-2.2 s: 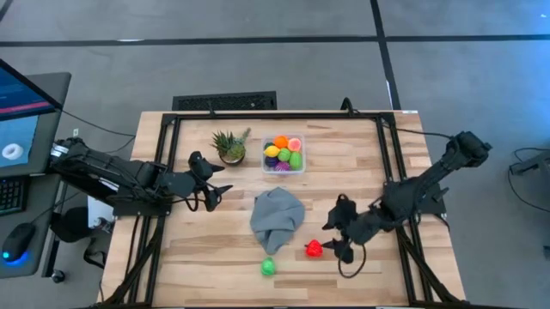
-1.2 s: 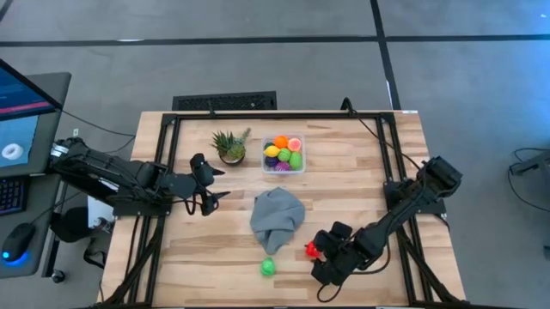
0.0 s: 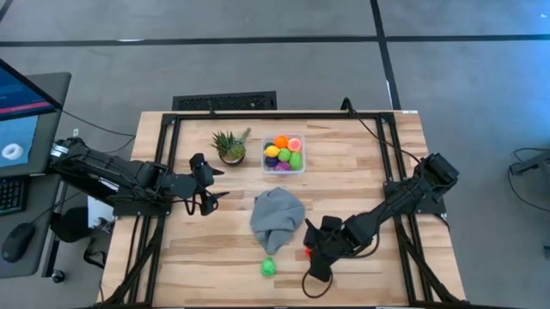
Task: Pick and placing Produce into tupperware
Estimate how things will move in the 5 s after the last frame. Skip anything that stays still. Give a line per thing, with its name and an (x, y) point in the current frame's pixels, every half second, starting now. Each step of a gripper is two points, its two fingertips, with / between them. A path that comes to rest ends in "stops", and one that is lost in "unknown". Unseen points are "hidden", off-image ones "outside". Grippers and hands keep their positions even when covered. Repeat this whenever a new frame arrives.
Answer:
robot's right gripper: (311, 262)/(316, 244) (316, 254)/(322, 237) (314, 248)/(320, 231) (306, 241)/(312, 224) (302, 230)/(309, 217) (308, 231)/(318, 212) (312, 256)/(315, 232) (313, 256)/(317, 232) (310, 261)/(315, 238) (310, 259)/(314, 237) (311, 256)/(316, 234)

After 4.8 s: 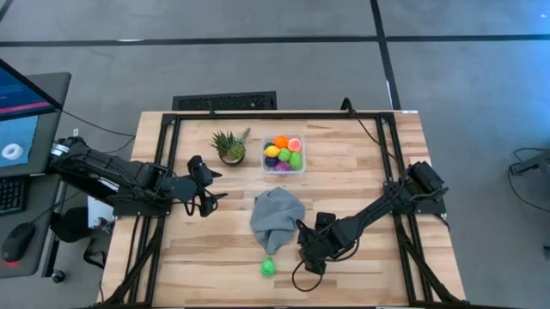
red toy pepper: hidden hidden hidden hidden hidden hidden hidden (312, 236) (309, 225) (306, 206) (304, 190)
robot's right gripper: (310, 256)/(315, 235) (312, 255)/(318, 233) (312, 255)/(319, 234) (312, 254)/(318, 234) (311, 252)/(317, 236) (312, 252)/(317, 236) (312, 253)/(318, 237) (306, 243)/(314, 227) (302, 230)/(311, 214) (297, 211)/(308, 197) (295, 192)/(307, 180)

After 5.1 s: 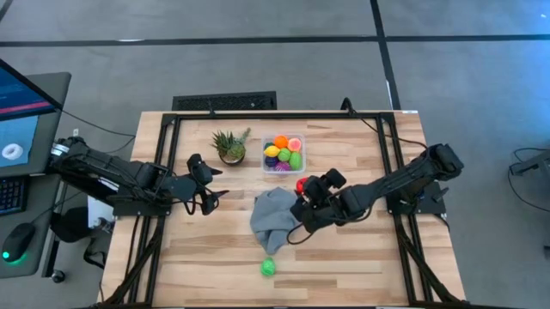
red toy pepper: (304, 186) (307, 176) (305, 163) (296, 158) (292, 159) (295, 154) (294, 156) (294, 158) stops
robot's right gripper: (295, 191)/(308, 178) (296, 182)/(308, 171) (297, 168)/(307, 157) (286, 164)/(294, 155) (283, 165)/(291, 156) (285, 159)/(293, 151) (285, 163)/(293, 153) stops

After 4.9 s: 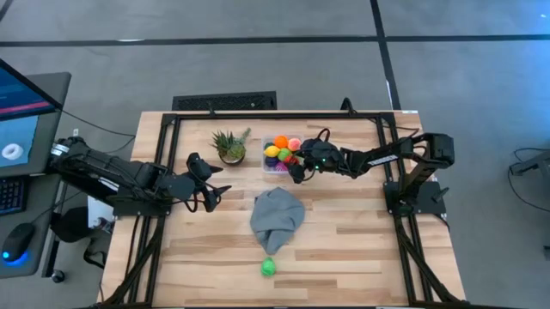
robot's left gripper: (224, 170)/(231, 186) (224, 170)/(231, 186) (223, 170)/(231, 186) (223, 170)/(231, 186) (223, 170)/(230, 186) (232, 185)/(238, 201) (257, 232)/(259, 250) (266, 255)/(264, 276) (268, 259)/(264, 279) (269, 256)/(262, 274) (272, 254)/(263, 272)
robot's right gripper: (283, 163)/(292, 152) (282, 162)/(292, 150) (279, 160)/(289, 147) (275, 157)/(285, 143) (291, 152)/(299, 137) (320, 187)/(326, 171) (355, 208)/(359, 191) (359, 216)/(362, 199) (366, 222)/(369, 204) (370, 225)/(373, 208) (370, 226)/(373, 209)

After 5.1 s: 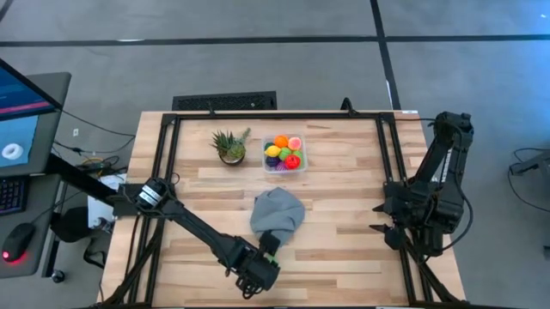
robot's right gripper: (370, 226)/(373, 209) (363, 216)/(365, 198) (353, 219)/(352, 198) (336, 202)/(334, 182) (327, 189)/(325, 173) (328, 176)/(326, 162) (329, 170)/(327, 157) (327, 172)/(326, 159) stops

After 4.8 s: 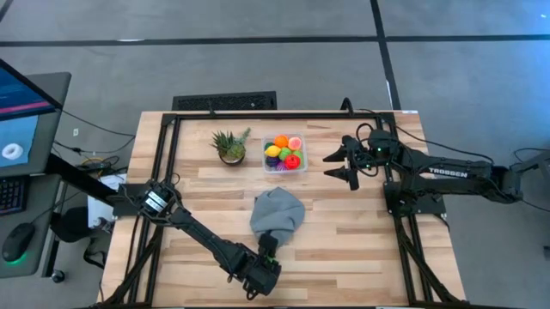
green toy vegetable: (270, 263) (274, 262) hidden hidden (282, 253) (279, 233) (274, 222) (267, 210) (279, 209) (293, 208) (279, 198)
robot's left gripper: (275, 256)/(270, 269) (280, 255)/(277, 269) (283, 257)/(283, 271) (286, 253)/(288, 268) (285, 242)/(288, 256) (280, 223)/(286, 237) (276, 216)/(283, 229) (266, 201)/(275, 213) (280, 198)/(288, 212) (293, 197)/(300, 212) (290, 192)/(296, 207)

